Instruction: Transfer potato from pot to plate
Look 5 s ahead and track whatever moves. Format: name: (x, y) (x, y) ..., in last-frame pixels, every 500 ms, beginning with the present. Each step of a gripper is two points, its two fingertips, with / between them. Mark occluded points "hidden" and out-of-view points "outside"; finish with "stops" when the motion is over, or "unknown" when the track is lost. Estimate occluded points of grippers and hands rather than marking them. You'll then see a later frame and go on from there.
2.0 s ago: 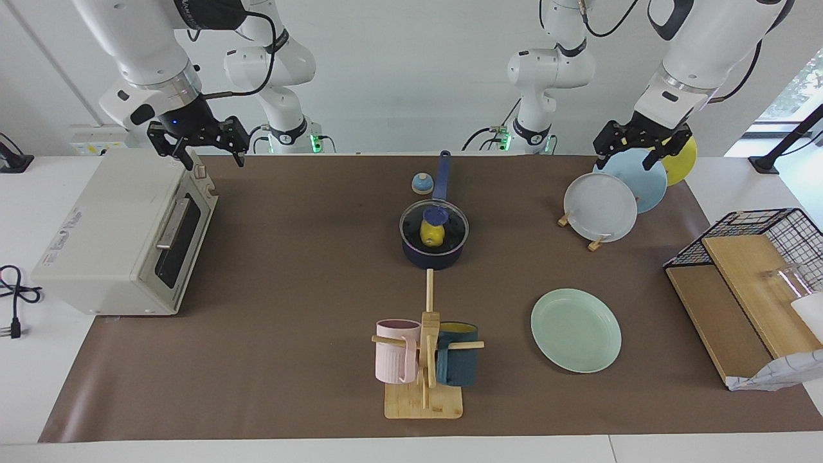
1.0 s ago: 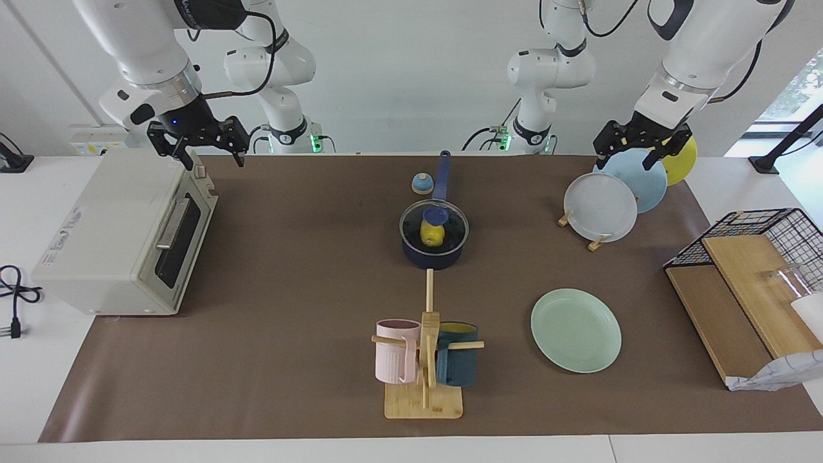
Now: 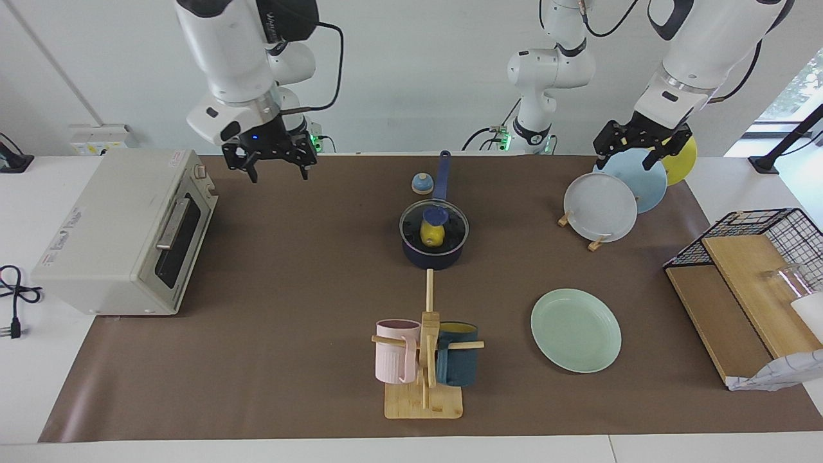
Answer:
glass lid with blue knob: (433, 226) (433, 226) (433, 226) (433, 226) (433, 226) (433, 226) (435, 226) (429, 228) (382, 246) (361, 254) (315, 261)
robot's left gripper: (602, 166)/(645, 166) (602, 166)/(645, 166) (602, 166)/(645, 166) (602, 166)/(645, 166) (602, 166)/(645, 166) (602, 166)/(645, 166) (602, 166)/(645, 166) (602, 163)/(646, 163) (603, 156)/(647, 156) (516, 167)/(558, 166) (429, 206)/(467, 206)
robot's right gripper: (326, 194)/(370, 194) (413, 204)/(454, 203) (422, 216)/(459, 216) (419, 220)/(455, 220) (417, 218)/(452, 218) (418, 220)/(451, 220) (425, 220)/(449, 219) (421, 219)/(446, 219) (370, 234)/(398, 233) (331, 246)/(360, 244) (299, 254)/(327, 252)

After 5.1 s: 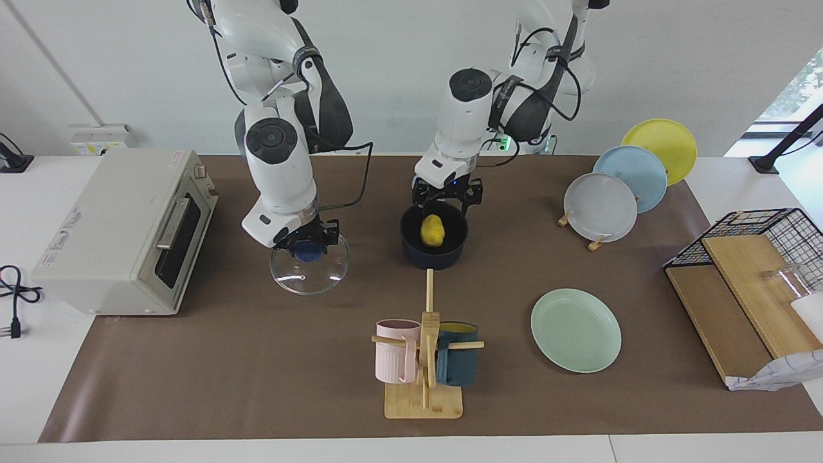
glass lid with blue knob: (309, 262) (286, 266) (264, 268) (250, 266) stops
yellow potato: (432, 232) (432, 232) (432, 232) (432, 232) (432, 232) (432, 232) (439, 227) (485, 231) (547, 266) (582, 316) (575, 325)
robot's left gripper: (425, 213)/(462, 213) (417, 231)/(451, 230) (419, 231)/(452, 229) (416, 230)/(448, 227) (414, 230)/(445, 227) (420, 231)/(440, 229) (420, 227)/(441, 226) (461, 222)/(486, 219) (552, 259)/(577, 257) (570, 311)/(595, 312) (562, 318)/(586, 319)
robot's right gripper: (296, 254)/(324, 251) (285, 255)/(312, 252) (251, 264)/(277, 260) (235, 262)/(260, 257) (239, 262)/(264, 257) (232, 262)/(263, 256) (217, 259)/(257, 251) (213, 259)/(254, 251) (205, 253)/(248, 246) (195, 218)/(240, 212) (192, 182)/(238, 179)

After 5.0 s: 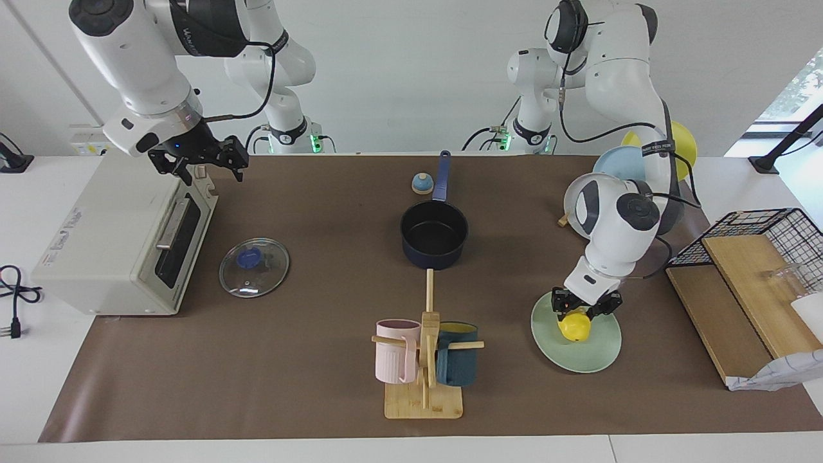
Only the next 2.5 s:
robot's left gripper: (562, 318)/(586, 319) (557, 315)/(594, 317) (582, 295)/(623, 295) (616, 218)/(660, 214) (618, 170)/(661, 166) (614, 171)/(657, 168)
robot's right gripper: (192, 182)/(238, 179) (186, 176)/(233, 173) stops

